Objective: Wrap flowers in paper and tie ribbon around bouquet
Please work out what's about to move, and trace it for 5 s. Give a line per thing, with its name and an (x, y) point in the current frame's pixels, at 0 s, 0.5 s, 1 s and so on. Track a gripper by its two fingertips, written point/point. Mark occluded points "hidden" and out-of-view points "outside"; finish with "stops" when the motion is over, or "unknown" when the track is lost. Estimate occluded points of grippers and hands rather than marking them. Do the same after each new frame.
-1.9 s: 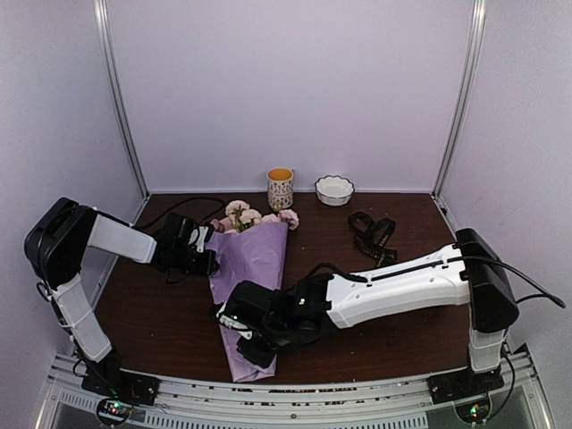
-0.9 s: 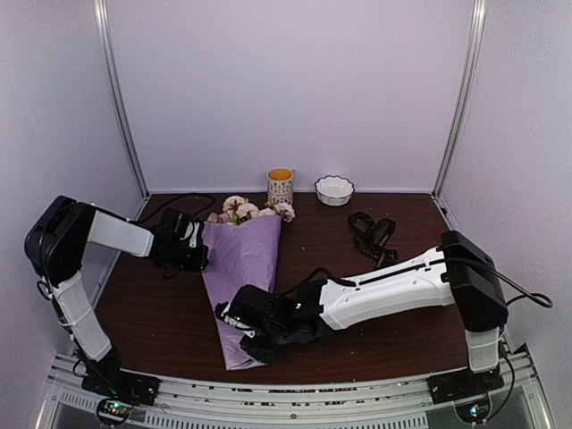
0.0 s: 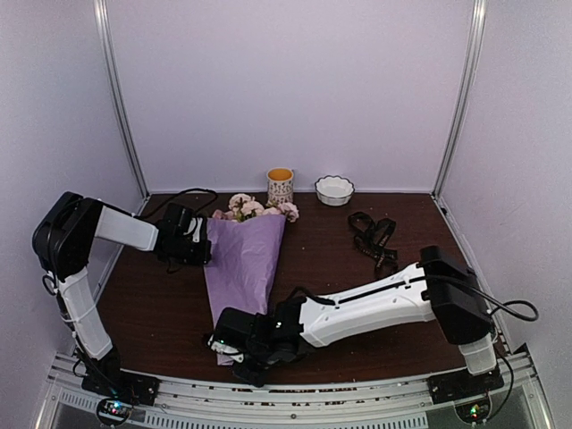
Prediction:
pink flower bouquet in purple paper: (245, 273) (245, 273) (245, 273) (252, 278) (262, 286) (263, 285) (268, 280) stops
robot's left gripper: (209, 258)/(209, 258) (209, 258)/(209, 258) (209, 258)/(209, 258) (214, 263)/(214, 263) (222, 273)/(222, 273) stops
robot's right gripper: (240, 373)/(244, 365) (273, 339)/(288, 336) (252, 343)/(256, 343) (268, 352)/(268, 352) (296, 368)/(304, 365) (276, 322)/(281, 320) (309, 300)/(314, 299) (278, 286)/(282, 284) (271, 354)/(273, 351) (301, 305)/(322, 285) (375, 238)/(396, 230)

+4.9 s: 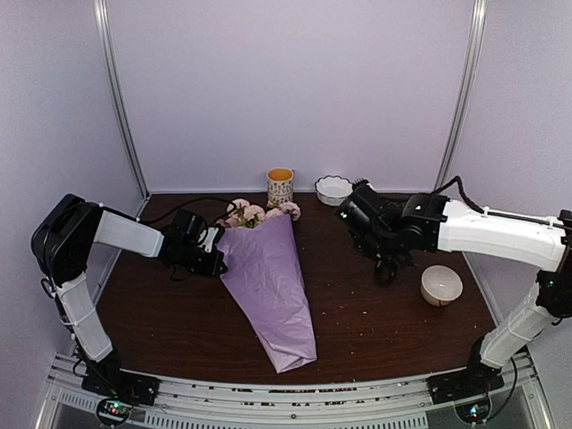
black printed ribbon: (374, 244) (374, 244) (371, 226) (392, 198) (403, 202) (391, 234) (390, 263) (373, 285) (367, 291) stops
robot's right gripper: (364, 231)/(394, 217) (373, 265)/(391, 263) (369, 263)/(369, 263) (489, 36)/(489, 36) (390, 114)/(390, 114) (493, 93)/(493, 93) (325, 228)/(326, 228) (299, 332)/(315, 301) (282, 276)/(308, 269) (272, 290)/(291, 293) (277, 293)/(278, 293)

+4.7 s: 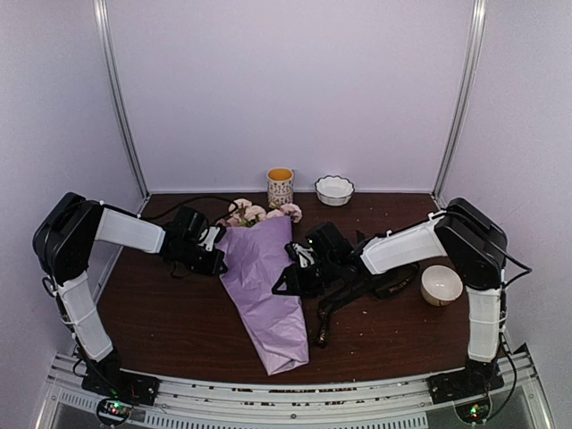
pink flower bouquet in purple paper: (265, 282) (263, 282) (258, 279) (257, 279) (258, 279) (264, 276) (271, 272) stops
black printed ribbon: (367, 290) (367, 290) (367, 290) (367, 290) (350, 304) (329, 312) (310, 316) (298, 319) (290, 320) stops
robot's left gripper: (225, 271)/(225, 271) (212, 272)/(223, 274) (293, 295)/(302, 315) (315, 321)/(325, 345) (298, 349)/(298, 349) (248, 374)/(248, 374) (204, 309)/(204, 309) (150, 275)/(183, 281) (172, 304)/(191, 306) (202, 323)/(208, 324) (183, 284)/(183, 284)
robot's right gripper: (273, 292)/(284, 294) (277, 293)/(278, 293) (273, 289)/(274, 289) (276, 291)/(277, 291) (279, 289)/(280, 289) (286, 283)/(287, 283) (294, 272)/(295, 272) stops

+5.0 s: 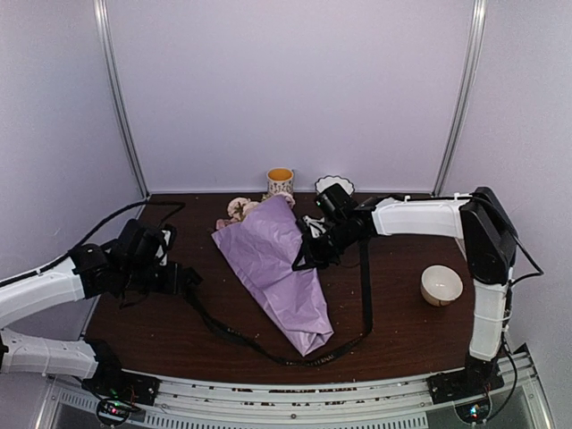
pink flower bouquet in purple paper: (274, 269) (268, 290) (263, 302) (264, 302) (267, 302) stops
black printed ribbon: (289, 318) (279, 316) (274, 317) (275, 322) (275, 322) (280, 314) (291, 286) (275, 298) (265, 305) (266, 299) (267, 295)
robot's left gripper: (182, 278)/(182, 278) (169, 237)/(169, 237) (237, 273)/(237, 273) (259, 300)/(259, 300) (260, 300)/(260, 300) (258, 299)/(258, 299) (255, 300)/(255, 300) (245, 295)/(245, 295) (226, 257)/(226, 257) (225, 255)/(225, 255) (228, 260)/(228, 260)
robot's right gripper: (295, 268)/(297, 268) (291, 298)/(292, 298) (274, 310)/(275, 311) (301, 298)/(317, 297) (358, 315)/(379, 309) (383, 291)/(383, 291) (298, 196)/(298, 196) (259, 287)/(259, 287) (243, 280)/(243, 280) (224, 290)/(230, 291) (228, 272)/(236, 273)

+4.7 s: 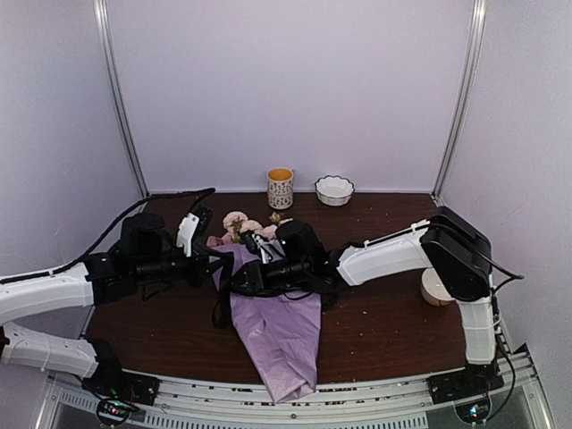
black printed ribbon: (266, 297) (268, 294) (265, 298) (262, 292) (258, 287) (255, 282) (251, 285) (252, 286) stops
robot's left gripper: (228, 258)/(228, 258) (230, 263)/(230, 263) (225, 261)/(225, 261) (225, 236)/(225, 236) (253, 224)/(253, 224) (225, 216)/(245, 224) (203, 220)/(232, 233) (181, 228)/(210, 241) (206, 273)/(217, 275) (227, 286)/(240, 287) (233, 292)/(233, 292)
robot's right gripper: (227, 286)/(233, 286) (234, 270)/(242, 271) (235, 285)/(243, 284) (234, 288)/(243, 288) (232, 287)/(240, 288) (234, 287)/(242, 288) (234, 288)/(242, 290) (234, 288)/(242, 290) (234, 286)/(241, 288) (234, 283)/(240, 286) (240, 282)/(247, 285)

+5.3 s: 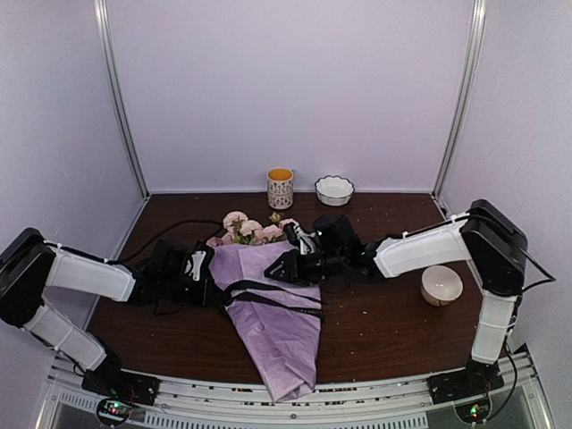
black printed ribbon: (256, 291) (254, 294) (251, 297) (245, 301) (245, 301) (248, 305) (253, 309) (257, 313) (263, 322) (270, 332) (271, 334)
robot's left gripper: (223, 295)/(223, 295) (217, 299)/(217, 299) (202, 295)/(202, 295) (180, 318)/(196, 316) (162, 274)/(188, 270) (171, 258)/(196, 261) (189, 235)/(189, 235) (278, 316)/(279, 318) (271, 301)/(281, 342) (197, 304)/(218, 317) (219, 316)/(219, 316)
robot's right gripper: (265, 274)/(273, 276) (302, 289)/(313, 285) (285, 308)/(295, 302) (281, 306)/(291, 301) (278, 307)/(288, 302) (276, 308)/(286, 303) stops

